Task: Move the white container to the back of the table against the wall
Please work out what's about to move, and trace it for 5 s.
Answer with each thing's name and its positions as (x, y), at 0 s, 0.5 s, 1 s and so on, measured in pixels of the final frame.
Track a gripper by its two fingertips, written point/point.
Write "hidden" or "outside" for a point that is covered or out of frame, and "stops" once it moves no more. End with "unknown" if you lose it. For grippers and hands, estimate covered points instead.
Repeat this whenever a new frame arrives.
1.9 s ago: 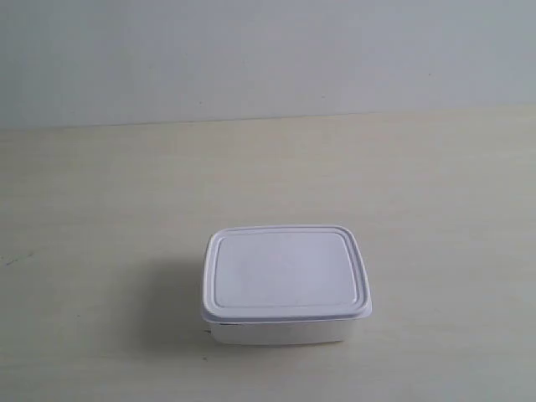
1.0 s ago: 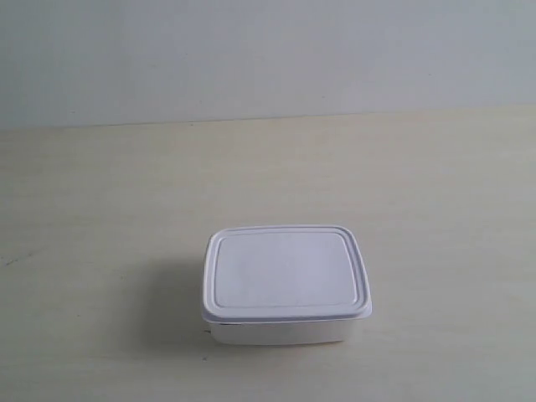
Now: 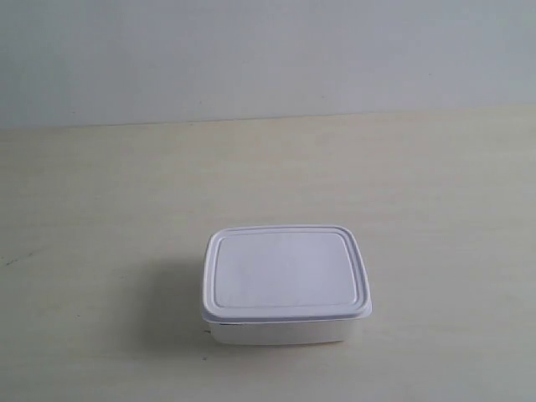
white lidded container: (286, 284) (286, 284) (286, 284) (286, 284) (286, 284) (286, 284) (285, 282) (284, 277) (284, 267) (285, 263) (285, 253)
left gripper: outside outside outside outside (162, 288)/(162, 282) (210, 353)/(211, 347) (228, 348)/(229, 342) (241, 339)/(242, 333) (244, 318)/(244, 313) (248, 313)/(249, 308) (256, 304)/(257, 299)
right gripper: outside outside outside (461, 105)/(462, 98) (333, 238)/(333, 232) (317, 329)/(317, 323) (327, 344)/(325, 338) (335, 355)/(333, 349) (337, 348)/(336, 343) (332, 340)/(331, 335) (323, 322)/(321, 317)

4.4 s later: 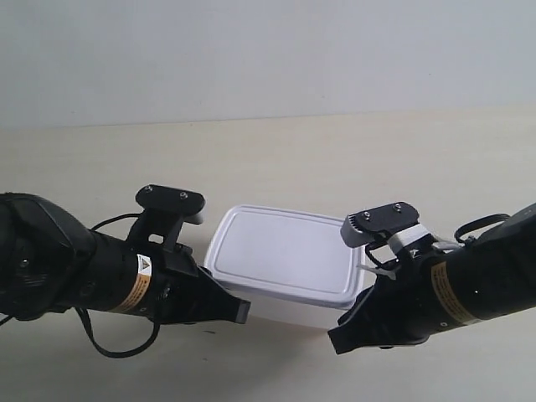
white lidded container: (286, 265) (285, 255) (284, 245) (283, 235) (286, 223) (286, 209) (284, 194) (282, 179) (283, 166) (283, 157) (284, 150)
left gripper: (246, 315)/(247, 310) (254, 306)/(255, 301) (262, 296)/(263, 291) (271, 287)/(271, 282) (280, 271)/(280, 267) (280, 255)/(281, 251) (262, 229)/(262, 225) (247, 222)/(248, 218) (170, 254)/(170, 248) (114, 277)/(114, 271) outside
right gripper: (334, 344)/(332, 339) (325, 325)/(323, 321) (315, 307)/(314, 302) (306, 288)/(305, 283) (300, 264)/(299, 259) (290, 251)/(289, 247) (275, 236)/(275, 232) (259, 213)/(259, 210) (255, 201)/(255, 198) (257, 198)/(256, 195) (260, 202)/(258, 199)

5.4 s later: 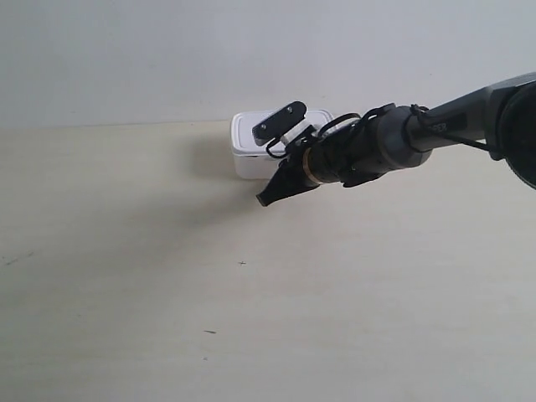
white lidded container: (283, 144) (282, 140) (281, 136) (280, 133) (279, 129) (279, 126) (281, 124) stops
right gripper: (261, 203)/(260, 199) (262, 203)/(260, 200) (263, 201)/(260, 199) (263, 195)/(260, 192) (265, 194)/(262, 191) (270, 197)/(267, 195) (270, 195)/(266, 192) (269, 193)/(266, 190) (265, 189)/(262, 187) (258, 183)/(255, 180) (246, 170)/(244, 167)

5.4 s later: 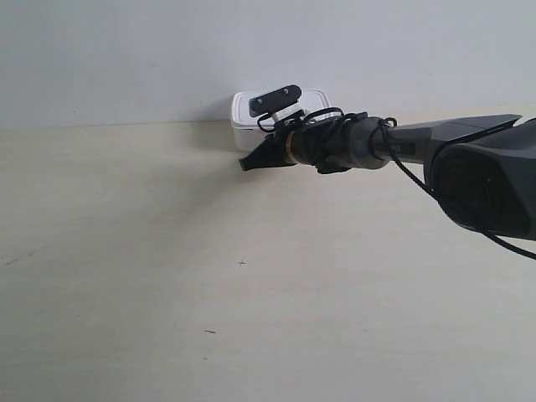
right gripper: (243, 167)/(241, 163) (244, 168)/(242, 164) (271, 138)/(269, 134) (298, 108)/(297, 104) (314, 90)/(313, 85) outside outside outside (518, 322)/(523, 310) (518, 322)/(523, 310) outside

